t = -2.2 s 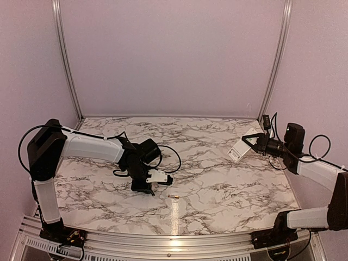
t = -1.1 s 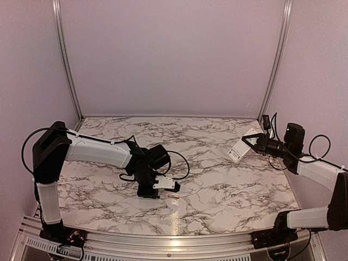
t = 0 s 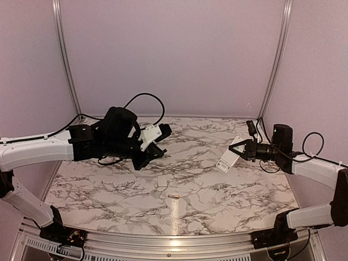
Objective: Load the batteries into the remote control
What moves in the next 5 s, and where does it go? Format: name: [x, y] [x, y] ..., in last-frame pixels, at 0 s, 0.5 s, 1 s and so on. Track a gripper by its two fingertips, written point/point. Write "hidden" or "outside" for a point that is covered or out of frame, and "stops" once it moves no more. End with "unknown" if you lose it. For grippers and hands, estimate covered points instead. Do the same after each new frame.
white remote control: [231, 154] [206, 161] [199, 166] [193, 171] [192, 172] [191, 172] [190, 172] stops
black battery: [163, 152] [175, 163] [184, 173] [192, 184] [191, 186] [190, 188] [188, 188] [187, 187] stops
robot's left gripper: [161, 154]/[162, 156] [174, 164]/[175, 166] [187, 179]/[187, 181] [192, 184]/[192, 187] [189, 185]/[189, 187] [188, 184]/[188, 190] [187, 185]/[188, 192] [187, 183]/[187, 196] [185, 176]/[187, 191] [159, 149]/[173, 168] [168, 173]/[183, 178]
robot's right gripper: [229, 148]/[230, 149] [201, 155]/[201, 156] [188, 164]/[188, 165] [186, 165]/[187, 166] [185, 165]/[186, 167] stops

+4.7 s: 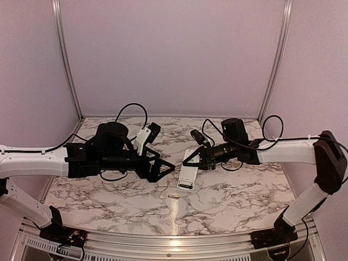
white remote control: [189, 170] [189, 170] [189, 170] [189, 170] [189, 170] [189, 170] [190, 167] [193, 162] [191, 165] stops
black battery: [185, 186] [185, 186] [185, 186] [185, 186] [185, 186] [185, 186] [186, 184] stops
robot's left gripper: [159, 156]/[175, 168] [171, 177]/[186, 180] [180, 181]/[195, 184] [182, 183]/[195, 187] [183, 185]/[193, 188] [183, 185]/[191, 187] [184, 184]/[191, 185] [189, 181]/[191, 181] [183, 183]/[191, 185] [183, 180]/[192, 182] [185, 180]/[192, 181]
robot's right gripper: [183, 164]/[184, 165] [183, 165]/[184, 166] [183, 165]/[184, 166] [183, 165]/[184, 166] [183, 165]/[184, 166] [183, 164]/[184, 165] [184, 161]/[184, 162] [187, 155]/[186, 156] [186, 159]/[186, 160] stops

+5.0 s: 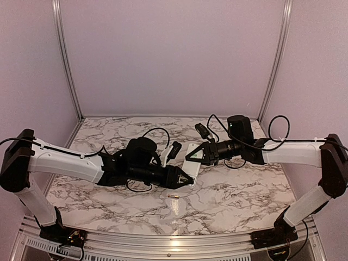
white remote control: [191, 165] [193, 163] [192, 165] [192, 166] [200, 166] [212, 166] [215, 168] stops
black battery: [188, 182] [188, 181] [188, 182] [188, 183] [196, 182] [206, 181] [209, 182] stops
gold and black battery: [173, 196] [173, 196] [173, 196] [173, 196] [173, 196] [173, 196] [173, 196] [173, 198] [168, 205] [164, 207] [163, 206]
robot's left gripper: [186, 180]/[192, 181] [186, 179]/[192, 181] [168, 160]/[178, 172] [162, 169]/[168, 192] [172, 192]/[171, 204] [171, 196]/[170, 204] [177, 190]/[177, 197] [174, 197]/[174, 199] [168, 205]/[167, 207] [164, 206]/[163, 209] [163, 207]/[162, 209]
robot's right gripper: [186, 159]/[186, 160] [187, 157]/[187, 158] [187, 160]/[187, 161] [186, 161]/[186, 161] [188, 159]/[189, 159] [208, 161]/[209, 161] [211, 162]/[212, 162] stops

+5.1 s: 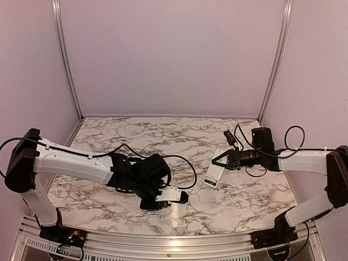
white remote control: [217, 169] [206, 175] [195, 177] [186, 185] [183, 188] [183, 189] [183, 189] [182, 187] [181, 181] [182, 175] [183, 171]
black battery: [211, 182] [201, 191] hidden hidden hidden hidden hidden hidden [174, 195] [174, 189] [175, 184]
gold and black battery: [166, 204] hidden hidden hidden hidden hidden hidden hidden [175, 192] [175, 186] [176, 181]
robot's left gripper: [166, 204]/[166, 206] [177, 203]/[176, 206] [176, 191]/[175, 194] [172, 192]/[172, 195] [173, 196]/[172, 198] [173, 196]/[172, 200] [174, 195]/[172, 202] [177, 185]/[175, 199] [159, 153]/[164, 167] [157, 154]/[163, 164] [162, 160]/[165, 165]
robot's right gripper: [213, 162]/[213, 162] [201, 169]/[201, 170] [190, 172]/[190, 173] [180, 178]/[181, 179] [178, 179]/[178, 180] [176, 181]/[176, 182] [175, 181]/[176, 182] [175, 179]/[175, 180] [178, 173]/[178, 174] [180, 165]/[180, 167] [182, 160]/[182, 161]

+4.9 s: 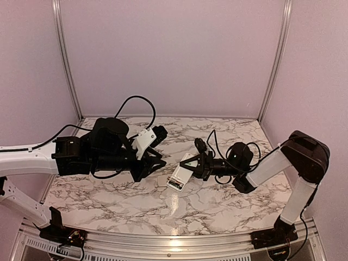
white remote control: [183, 172] [185, 167] [186, 163] [186, 163] [187, 163] [187, 165] [188, 166] [188, 166] [188, 166] [189, 167] [191, 169]
black battery: [175, 185] [176, 181] [177, 177] [177, 177] [177, 177] [178, 178] [179, 179] [179, 179] [180, 180] [180, 181] [182, 182]
gold and black battery: [176, 182] [177, 178] [178, 174] [178, 175] [178, 175] [179, 176] [180, 177] [180, 177] [181, 177] [181, 179] [183, 180]
robot's left gripper: [161, 157]/[165, 163] [159, 161]/[161, 164] [164, 159]/[165, 161] [170, 163]/[171, 164] [169, 165]/[170, 166] [154, 150]/[160, 155] [172, 167]/[176, 170] [174, 170]/[176, 172] [175, 173]/[176, 174] [176, 174]/[177, 175] [178, 175]/[178, 176]
robot's right gripper: [181, 163]/[180, 165] [187, 149]/[186, 150] [185, 153]/[184, 154] [184, 154]/[184, 155] [185, 153]/[185, 155] [186, 155]/[186, 156] [186, 157]/[186, 158] [186, 157]/[186, 159] [186, 158]/[186, 159] [186, 158]/[186, 160] [188, 160]/[188, 162]

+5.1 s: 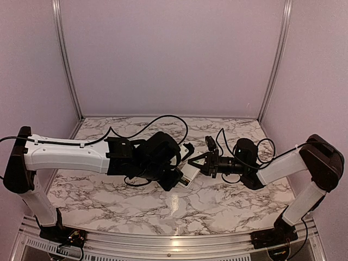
white remote control: [192, 170] [194, 170] [193, 167] [192, 161] [192, 156] [192, 158] [192, 159] [193, 159] [194, 159] [193, 167] [192, 174]
black battery: [182, 182] hidden [183, 181] [183, 176] [183, 173] [183, 175] [182, 176] [183, 176] [185, 177] [182, 184] [179, 189]
gold and black battery: [184, 181] hidden [185, 178] [184, 173] [184, 171] [184, 173] [184, 174] [185, 174] [186, 174] [183, 182] [181, 187]
robot's left gripper: [179, 177]/[179, 177] [181, 179]/[182, 180] [156, 154]/[169, 164] [167, 165]/[179, 173] [177, 168]/[186, 173] [182, 170]/[186, 173] [180, 170]/[185, 175] [181, 172]/[184, 174] [183, 173]/[185, 175] [180, 180]/[181, 181] [178, 183]/[178, 184]
robot's right gripper: [188, 161]/[188, 163] [189, 162]/[189, 164] [190, 159]/[191, 160] [191, 147]/[191, 147] [188, 148]/[188, 149] [187, 151]/[187, 151] [187, 151]/[187, 151] [187, 150]/[187, 150] [188, 150]/[187, 150] [188, 156]/[186, 156] [189, 165]/[188, 165]

